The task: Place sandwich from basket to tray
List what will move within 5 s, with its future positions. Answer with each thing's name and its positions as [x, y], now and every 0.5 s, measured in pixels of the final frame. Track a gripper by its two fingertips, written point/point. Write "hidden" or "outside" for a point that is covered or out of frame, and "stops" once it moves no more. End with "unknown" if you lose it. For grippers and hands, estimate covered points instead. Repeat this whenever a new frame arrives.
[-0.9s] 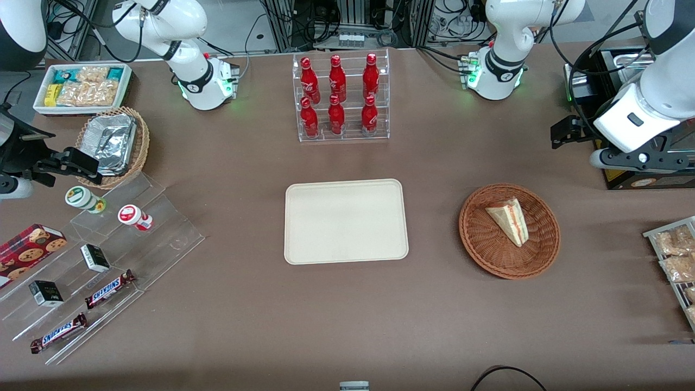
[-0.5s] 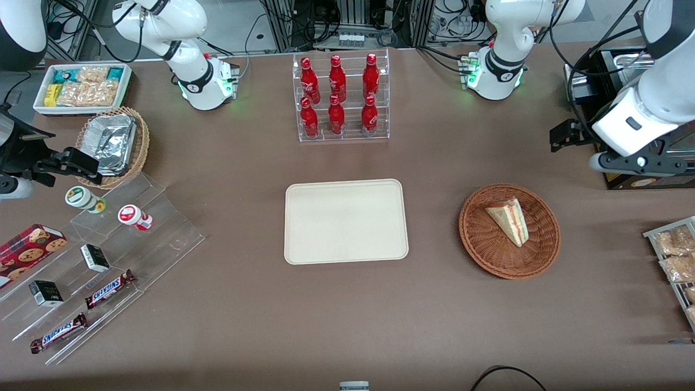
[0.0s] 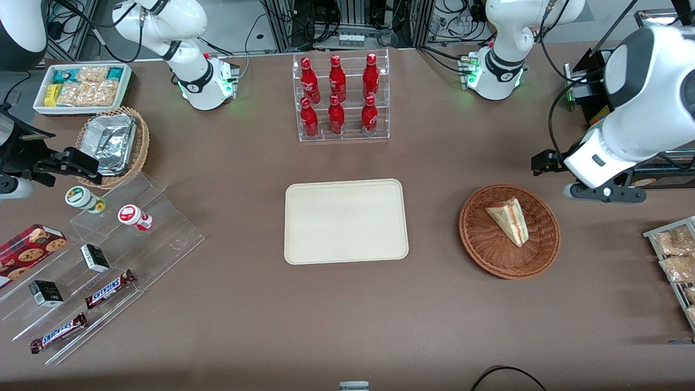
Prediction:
triangular sandwich: [508, 220] [508, 220] [508, 220] [508, 220] [508, 220] [508, 220] [509, 220] [511, 216] [498, 211] [454, 208] [400, 211]
gripper: [537, 172]/[577, 175] [522, 187]/[558, 189] [513, 199]/[545, 193] [508, 210]/[533, 195] [503, 217]/[527, 201] [502, 218]/[525, 202] [501, 220]/[522, 204] [506, 212]/[513, 207] [508, 202]/[513, 199] [456, 194]/[461, 192] [395, 197]/[400, 196]

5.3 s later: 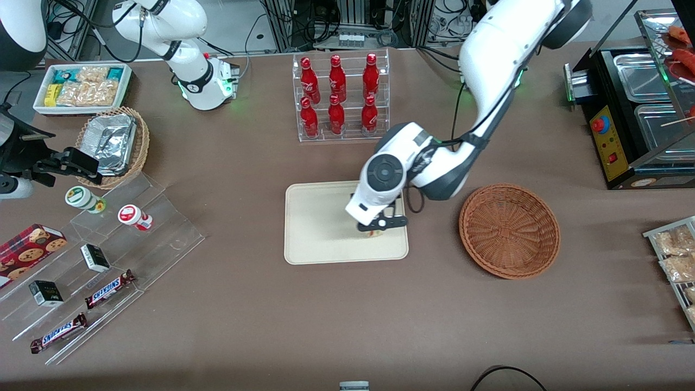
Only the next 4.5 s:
triangular sandwich: [370, 214] [350, 219] stops
gripper: [371, 202]/[376, 201] [348, 209]/[352, 209] [349, 212]/[354, 211] [340, 213]/[362, 208] [340, 206]/[370, 198] [380, 203]/[413, 202] [441, 201]/[477, 202] [482, 188]/[520, 191] [525, 168]/[566, 171] [565, 146]/[608, 149]

